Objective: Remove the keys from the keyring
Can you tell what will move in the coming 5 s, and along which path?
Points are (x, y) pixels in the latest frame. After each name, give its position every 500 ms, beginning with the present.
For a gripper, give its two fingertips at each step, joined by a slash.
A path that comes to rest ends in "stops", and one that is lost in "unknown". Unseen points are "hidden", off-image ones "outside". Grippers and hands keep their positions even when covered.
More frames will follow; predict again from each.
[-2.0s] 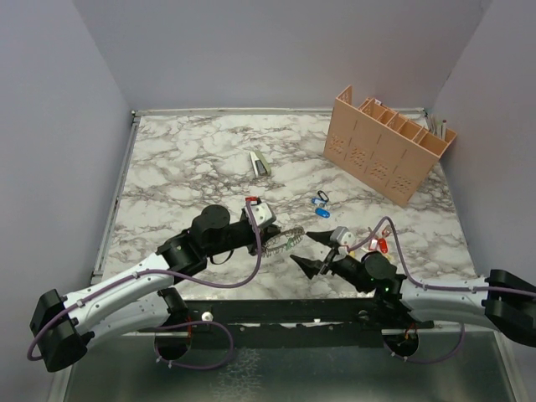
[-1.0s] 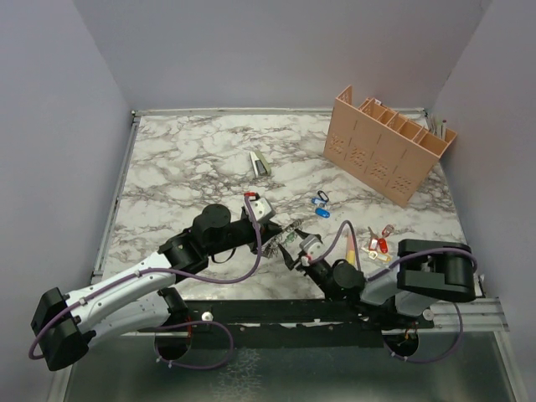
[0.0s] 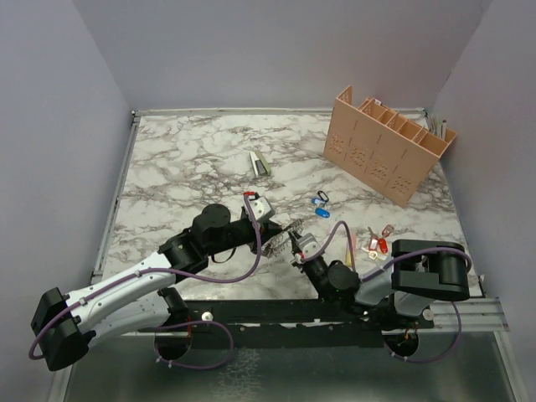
large metal keyring with clips: (282, 238) (293, 239) (291, 249) (286, 252) (282, 254) (284, 262) (287, 261) (284, 260) (282, 263) (286, 269) (290, 270)
robot's left gripper: (282, 228)/(282, 228) (281, 226)/(281, 226) (281, 234)/(281, 234) (266, 233)/(272, 240) (264, 227)/(273, 236) (273, 236)/(280, 246) (283, 237)/(288, 246) (280, 237)/(285, 246) (282, 241)/(285, 248) (288, 245)/(289, 250) (291, 254)/(291, 254)
robot's right gripper: (288, 231)/(290, 230) (297, 228)/(298, 228) (297, 243)/(297, 242) (296, 247)/(297, 246) (294, 247)/(294, 247) (295, 247)/(295, 246) (295, 249)/(296, 248) (296, 250)/(296, 249) (296, 251)/(296, 250) (297, 254)/(297, 253) (305, 256)/(305, 255)

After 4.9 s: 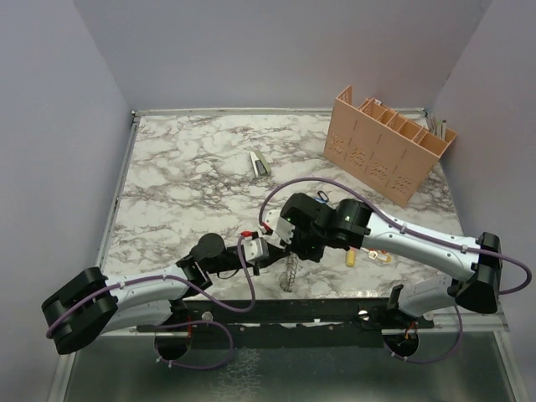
large metal keyring with clips: (290, 270) (292, 271) (294, 271) (297, 268) (300, 260) (297, 268) (300, 267) (301, 265) (297, 268) (297, 271) (296, 274)
robot's left gripper: (291, 253)/(291, 253) (292, 260)/(292, 260) (293, 262)/(293, 262) (292, 264)/(292, 264) (289, 252)/(291, 260) (292, 244)/(295, 255) (293, 243)/(296, 255) (297, 248)/(298, 250) (298, 250)/(298, 250) (300, 258)/(300, 258) (300, 262)/(300, 262)

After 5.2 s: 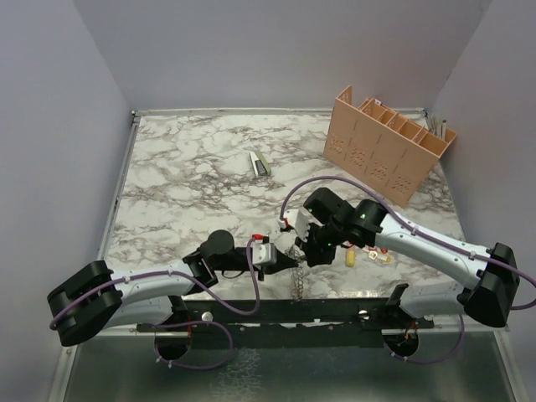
robot's left gripper: (299, 265)/(299, 265) (294, 262)/(294, 262) (291, 257)/(291, 257) (290, 257)/(290, 257) (290, 261)/(290, 261) (291, 263)/(291, 263) (288, 254)/(290, 262) (293, 252)/(295, 262) (298, 252)/(300, 264) (299, 255)/(300, 264) (301, 259)/(301, 259)
robot's right gripper: (310, 262)/(310, 261) (303, 264)/(303, 263) (296, 263)/(296, 259) (301, 261)/(302, 245) (293, 266)/(292, 253) (290, 264)/(290, 264) (294, 259)/(294, 258) (300, 260)/(300, 260) stops

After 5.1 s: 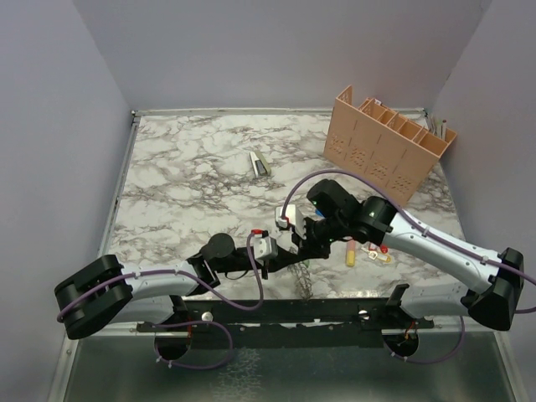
large metal keyring with clips: (302, 276) (295, 271) (292, 270) (301, 259) (304, 260) stops
robot's left gripper: (301, 259)/(301, 259) (296, 253)/(296, 253) (294, 251)/(294, 251) (294, 251)/(294, 251) (296, 239)/(299, 248) (301, 238)/(304, 246) (305, 238)/(306, 243) stops
robot's right gripper: (299, 256)/(299, 256) (298, 250)/(298, 250) (299, 247)/(299, 246) (307, 238)/(307, 237) (304, 234)/(304, 233) (305, 237)/(305, 237) (304, 237)/(305, 237) (304, 238)/(304, 237) (306, 237)/(306, 237) (316, 230)/(317, 230) (311, 241)/(313, 233)

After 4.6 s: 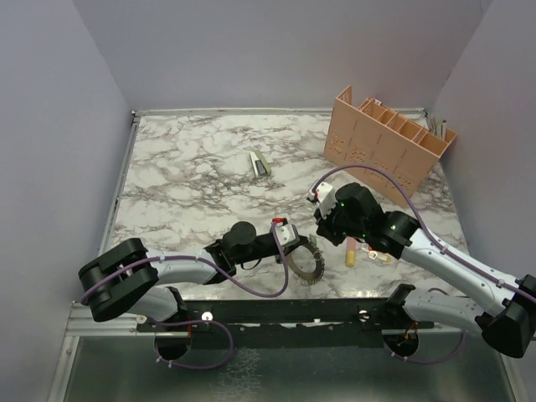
robot's right gripper: (318, 231)/(318, 231) (309, 243)/(312, 234) (307, 242)/(308, 238) (309, 238)/(309, 238) (309, 238)/(310, 237) (309, 238)/(309, 238) (309, 239)/(309, 238) (308, 240)/(308, 240) (309, 238)/(309, 238) (310, 237)/(310, 237) (306, 235)/(307, 234)

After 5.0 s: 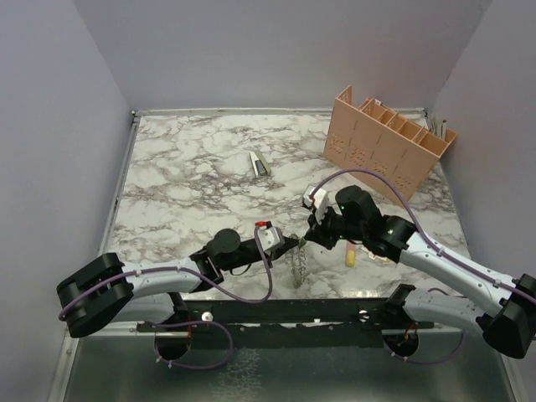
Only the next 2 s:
robot's left gripper: (299, 242)/(299, 242) (294, 241)/(296, 246) (303, 232)/(306, 241) (307, 235)/(309, 239) (309, 236)/(309, 236)

